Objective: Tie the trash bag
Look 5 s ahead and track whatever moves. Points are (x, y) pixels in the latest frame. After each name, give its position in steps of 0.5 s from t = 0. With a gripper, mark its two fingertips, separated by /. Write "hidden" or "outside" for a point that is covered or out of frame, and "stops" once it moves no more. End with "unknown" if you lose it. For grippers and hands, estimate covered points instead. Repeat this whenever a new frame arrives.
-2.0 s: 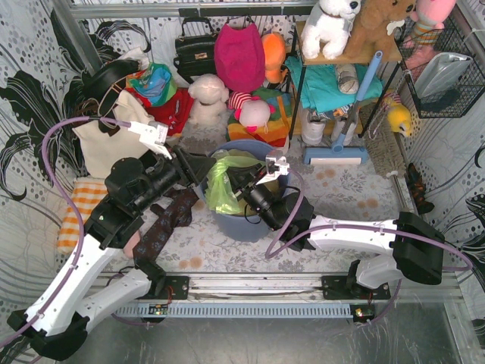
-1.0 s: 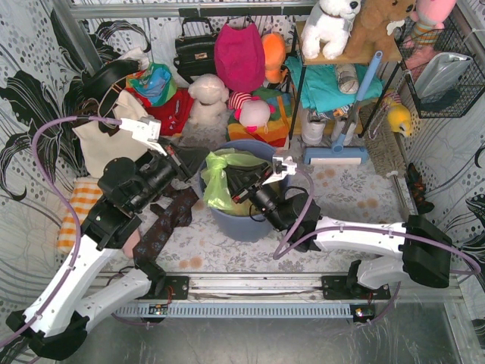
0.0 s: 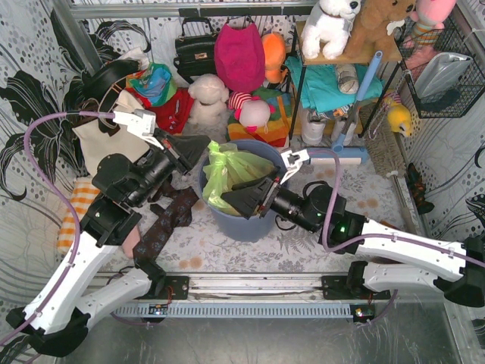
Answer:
robot's left gripper: (208, 137)/(208, 137) (210, 136)/(210, 136) (210, 136)/(210, 136) (204, 128)/(204, 128) (205, 126)/(218, 130) (217, 145)/(232, 151) (223, 148)/(235, 153) (227, 150)/(232, 152) (226, 146)/(226, 146) (222, 144)/(222, 144) (193, 121)/(193, 121)
robot's right gripper: (222, 195)/(231, 188) (213, 205)/(220, 201) (213, 198)/(213, 198) (237, 191)/(237, 191) (259, 200)/(259, 200) (256, 200)/(256, 200) (254, 199)/(254, 199) (254, 198)/(254, 198) (261, 185)/(261, 185) (285, 154)/(285, 154) (312, 123)/(312, 123)

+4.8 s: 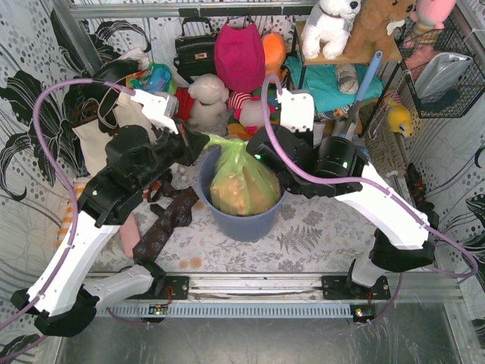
robot's left gripper: (206, 136)/(206, 136) (192, 117)/(192, 117) (221, 125)/(221, 125) (241, 119)/(241, 119) (229, 105)/(242, 116) (211, 123)/(224, 130) (222, 169)/(230, 168) (238, 188)/(246, 182) (245, 192)/(251, 186) (249, 190)/(249, 189) (244, 188)/(244, 188)
robot's right gripper: (293, 143)/(293, 143) (320, 124)/(320, 124) (245, 172)/(264, 159) (237, 133)/(251, 122) (232, 130)/(241, 121) (221, 128)/(233, 118) (220, 123)/(229, 114) (217, 128)/(227, 119) (217, 131)/(229, 121) (222, 124)/(222, 124) (245, 102)/(245, 102)

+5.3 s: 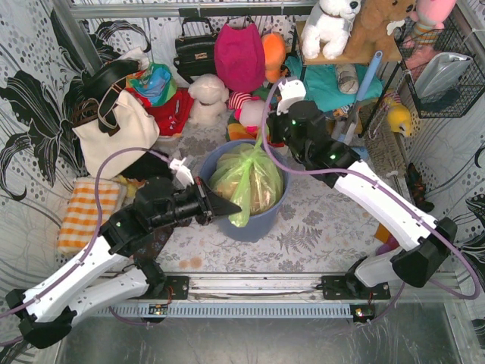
robot's left gripper: (242, 211)/(242, 211) (232, 229)/(232, 229) (233, 227)/(233, 227) (238, 225)/(238, 225) (238, 225)/(238, 225) (237, 223)/(237, 223) (231, 215)/(231, 215) (227, 219)/(227, 219) (222, 227)/(222, 227) (225, 214)/(225, 214) (220, 230)/(220, 230)
robot's right gripper: (268, 118)/(268, 118) (287, 110)/(287, 110) (263, 96)/(274, 94) (249, 135)/(273, 139) (242, 140)/(260, 146) (248, 134)/(248, 134) (259, 116)/(259, 116) (265, 115)/(265, 115) (270, 121)/(270, 121) (272, 104)/(272, 104) (285, 101)/(285, 101)

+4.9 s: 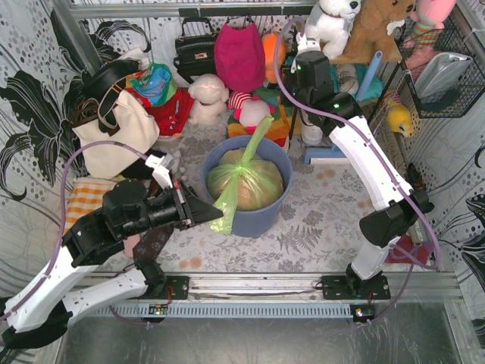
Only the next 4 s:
robot's left gripper: (224, 216)/(224, 216) (213, 227)/(222, 224) (179, 173)/(205, 171) (150, 174)/(177, 163) (146, 189)/(170, 180) (148, 176)/(173, 169) (153, 175)/(178, 171) stops
robot's right gripper: (282, 90)/(282, 90) (286, 107)/(286, 107) (312, 116)/(334, 117) (341, 167)/(369, 171) (350, 184)/(376, 190) (334, 178)/(360, 178) (331, 178)/(357, 176) (335, 175)/(360, 176) (335, 175)/(360, 176)

